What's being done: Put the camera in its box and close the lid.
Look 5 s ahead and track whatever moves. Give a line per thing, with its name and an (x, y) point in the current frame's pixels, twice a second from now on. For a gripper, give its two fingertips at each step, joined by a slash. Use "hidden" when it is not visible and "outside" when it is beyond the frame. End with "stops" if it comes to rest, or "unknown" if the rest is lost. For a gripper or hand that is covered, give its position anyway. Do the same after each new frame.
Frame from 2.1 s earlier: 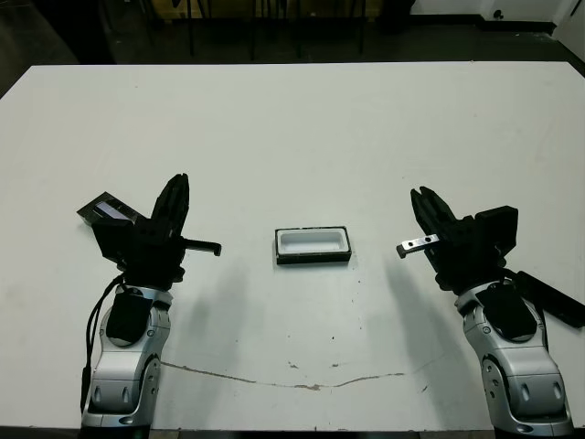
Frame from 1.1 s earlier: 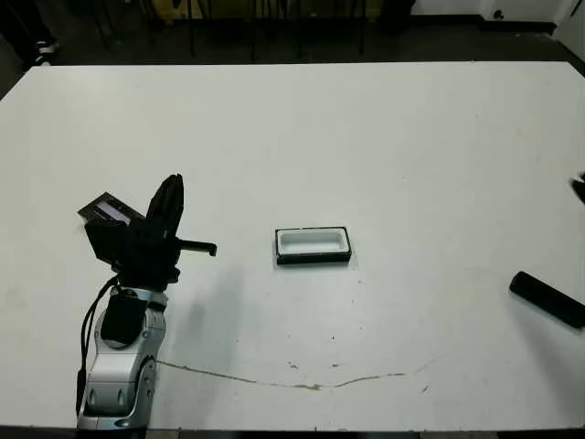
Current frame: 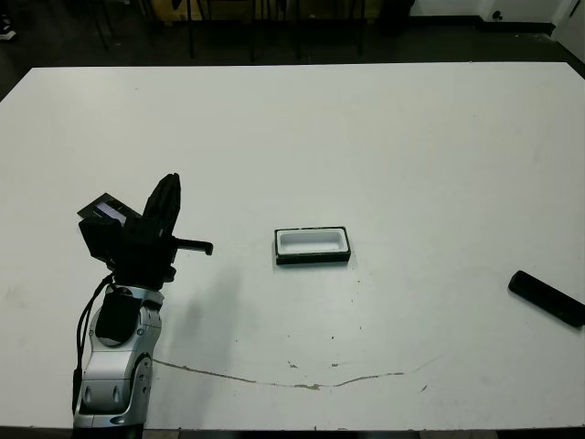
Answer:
small black camera: (548, 299) (548, 299) (544, 296) (524, 282) (504, 268) (470, 248) (386, 202) (331, 203) (310, 226) (307, 234) (313, 222)
right gripper: outside outside (558, 345)/(579, 290) (532, 320)/(551, 278) (507, 295)/(523, 265) (470, 266)/(484, 245) (391, 220)/(402, 195) (341, 218)/(346, 192) (325, 237)/(321, 212) (322, 244)/(316, 220) (328, 234)/(325, 209)

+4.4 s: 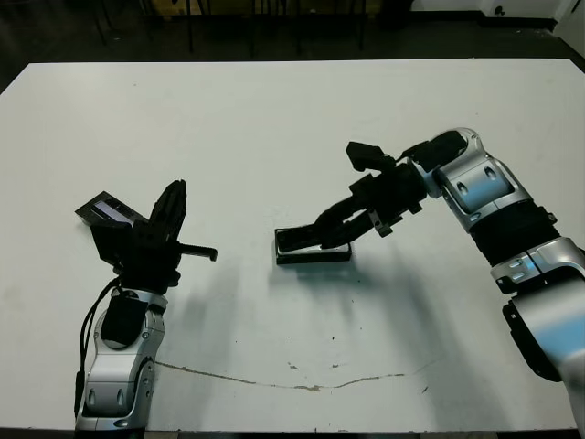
small black camera: (306, 237) (312, 221) (320, 226) (328, 231) (326, 235) (324, 236) (319, 238) (309, 240) stops
right gripper: (321, 247)/(314, 223) (326, 233)/(324, 209) (334, 238)/(331, 213) (342, 242)/(338, 218) (341, 246)/(335, 222) (338, 246)/(333, 223) (335, 247)/(326, 224) (324, 247)/(317, 225) (323, 248)/(315, 225) (324, 254)/(313, 228) (337, 240)/(318, 187)

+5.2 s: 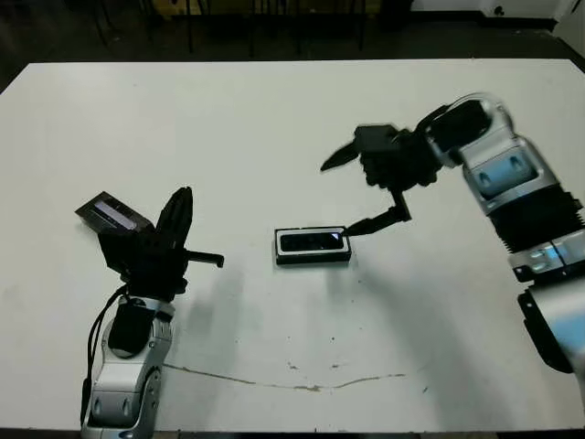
left gripper: (182, 187)/(190, 187) (181, 187)/(189, 187) (37, 161)/(46, 160) (23, 160)/(31, 161) (51, 180)/(58, 184) (89, 202)/(95, 207) (113, 202)/(118, 207) (146, 203)/(151, 207) (173, 172)/(179, 175) (141, 148)/(148, 151) (68, 146)/(75, 148)
right gripper: (342, 234)/(321, 170) (360, 158)/(407, 102) (404, 168)/(435, 146) (412, 162)/(428, 151) (419, 157)/(428, 150) (424, 154)/(433, 147) (427, 153)/(436, 147) (428, 154)/(437, 148) (426, 157)/(435, 151) (424, 160)/(433, 154) (423, 162)/(432, 156)

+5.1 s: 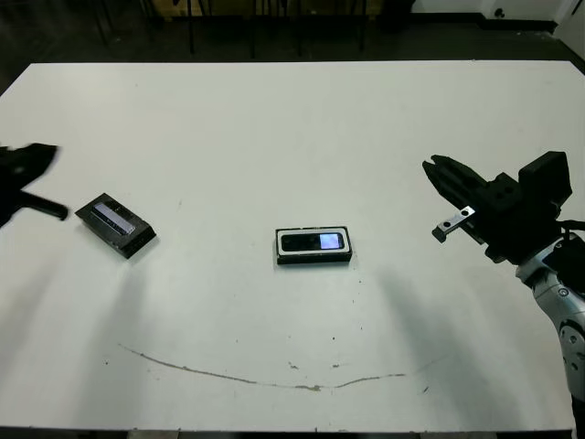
black box lid: (116, 226) (116, 226) (116, 226) (125, 223) (140, 218) (156, 213) (164, 211) (166, 211) stops
left gripper: (53, 145)/(60, 147) outside (41, 250)/(45, 254) (61, 240)/(64, 245) (93, 225)/(97, 230) (125, 209)/(130, 215) (134, 189)/(141, 193) (126, 165)/(138, 168) (118, 142)/(136, 142) (124, 157)/(153, 160) (132, 181)/(174, 189)

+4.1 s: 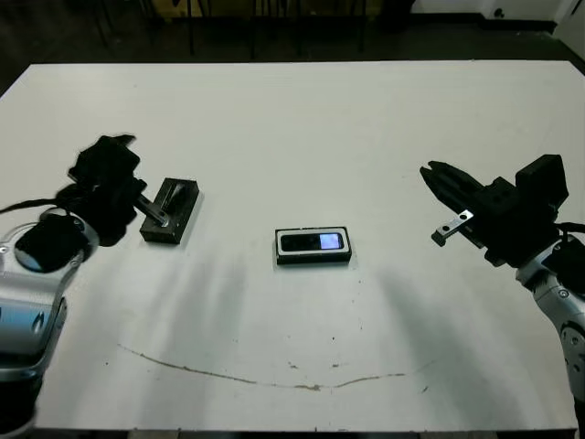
black box lid: (170, 211) (170, 211) (170, 211) (170, 211) (175, 211) (189, 196) (221, 187) (261, 187) (269, 202) (278, 216) (286, 231)
left gripper: (117, 137)/(135, 137) (125, 162)/(157, 166) (133, 186)/(179, 195) (142, 210)/(200, 224) (150, 212)/(196, 224) (166, 200)/(205, 213) (197, 185)/(228, 208) (239, 174)/(257, 211) (250, 190)/(265, 224) (260, 206)/(273, 237) (270, 222)/(282, 250)

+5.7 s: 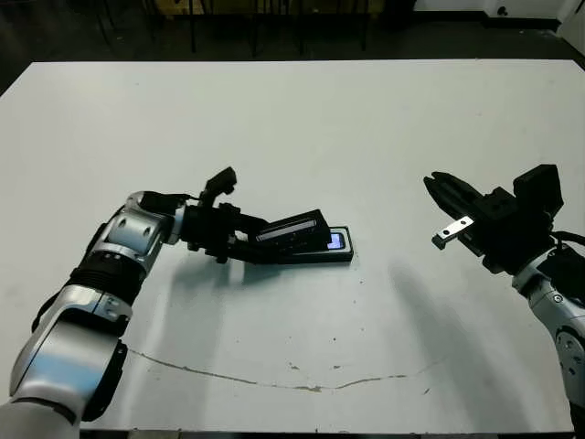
black box lid: (290, 235) (297, 236) (297, 236) (301, 238) (309, 240) (318, 243) (322, 245) (317, 245) stops
left gripper: (273, 226)/(284, 259) (280, 226)/(291, 262) (280, 226)/(290, 263) (284, 226)/(293, 265) (292, 225)/(300, 266) (301, 225)/(309, 266) (305, 225)/(312, 267) (307, 223)/(308, 272) (276, 210)/(281, 267) (207, 185)/(233, 238) (223, 142)/(260, 165)

